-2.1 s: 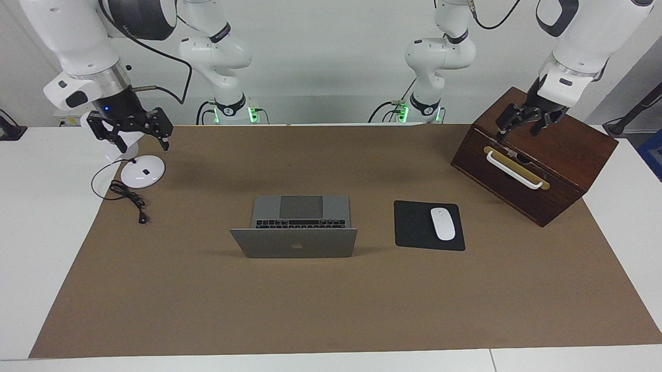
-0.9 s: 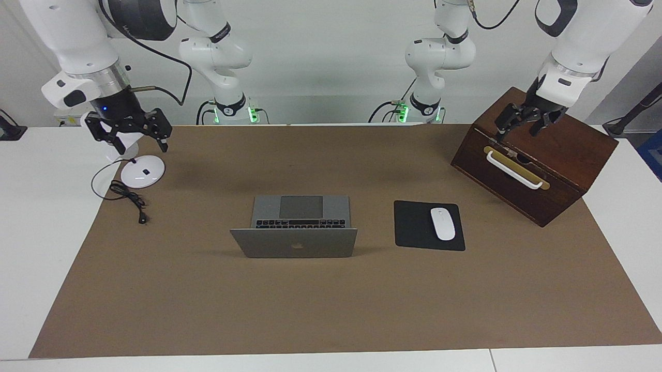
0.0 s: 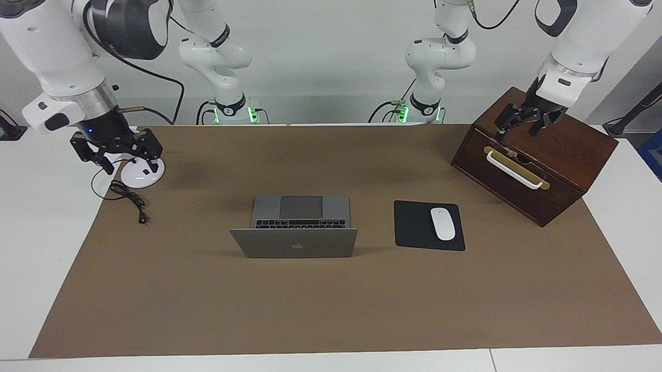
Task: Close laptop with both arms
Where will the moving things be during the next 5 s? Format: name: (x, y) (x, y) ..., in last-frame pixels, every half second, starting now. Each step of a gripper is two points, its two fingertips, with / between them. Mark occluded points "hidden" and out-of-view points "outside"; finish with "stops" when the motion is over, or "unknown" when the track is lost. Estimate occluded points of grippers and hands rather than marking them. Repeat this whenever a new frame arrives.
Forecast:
robot's left gripper: (501, 137)/(532, 133) (509, 139)/(520, 138) (513, 144)/(513, 144) (474, 168)/(474, 168) (432, 179)/(433, 179) (397, 188)/(398, 188) (372, 196)/(372, 196) (365, 200)/(365, 200) (356, 207)/(356, 207) (348, 211)/(348, 211) (345, 207)/(345, 207)
robot's right gripper: (113, 171)/(154, 170) (99, 205)/(141, 204) (113, 257)/(147, 255) (141, 267)/(142, 267) (186, 272)/(187, 272) (226, 270)/(226, 270) (249, 264)/(249, 264) (261, 250)/(262, 250) stops

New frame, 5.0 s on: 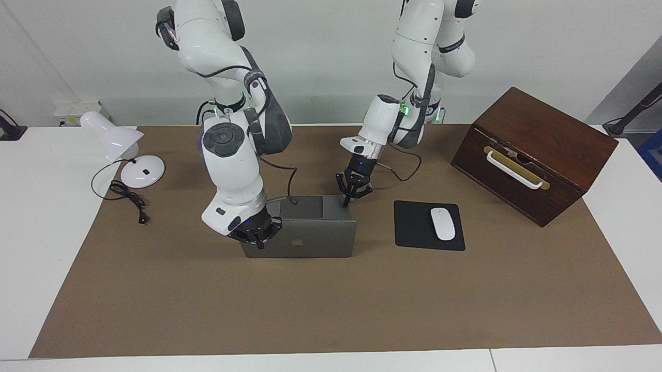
robot's right gripper: (260, 246)/(260, 246) (265, 238)/(265, 238) (267, 226)/(267, 225) (271, 216)/(271, 216) (278, 215)/(278, 215) (278, 215)/(278, 215) (269, 206)/(270, 206) (237, 201)/(237, 201) (181, 192)/(181, 192) (156, 190)/(179, 186) (133, 184)/(174, 181)

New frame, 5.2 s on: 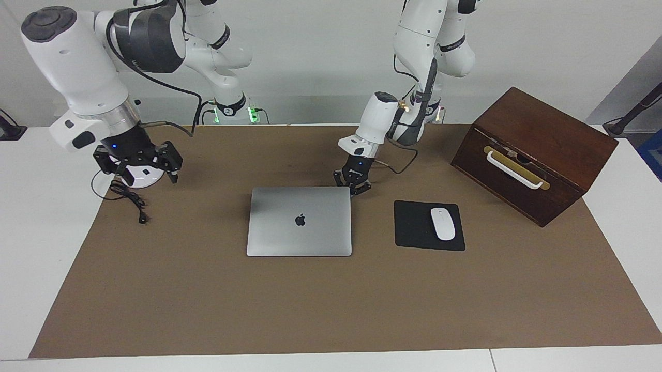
robot's left gripper: (343, 203)/(343, 203) (345, 200)/(345, 200) (349, 194)/(349, 194) (350, 188)/(350, 188) (355, 178)/(355, 178) (371, 173)/(371, 173) (397, 170)/(398, 170) (445, 159)/(446, 159) (477, 154)/(478, 154) (506, 146)/(506, 146) (520, 143)/(520, 143)
robot's right gripper: (133, 183)/(173, 181) (138, 170)/(176, 170) (141, 164)/(178, 164) (142, 161)/(179, 162) (142, 162)/(180, 162) stops

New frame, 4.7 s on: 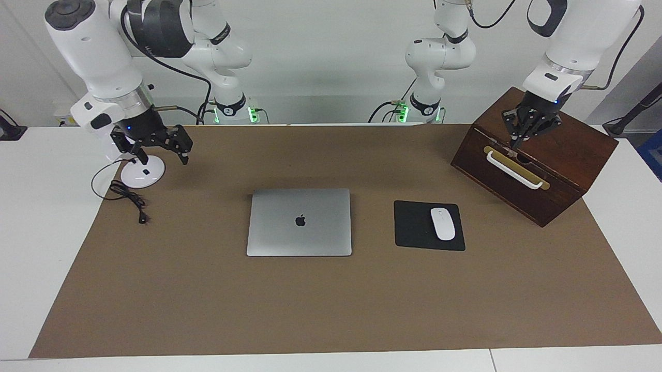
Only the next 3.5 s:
robot's left gripper: (515, 145)/(515, 145) (521, 139)/(521, 139) (529, 132)/(529, 132) (523, 133)/(535, 133) (514, 129)/(550, 129) (510, 131)/(546, 131) stops

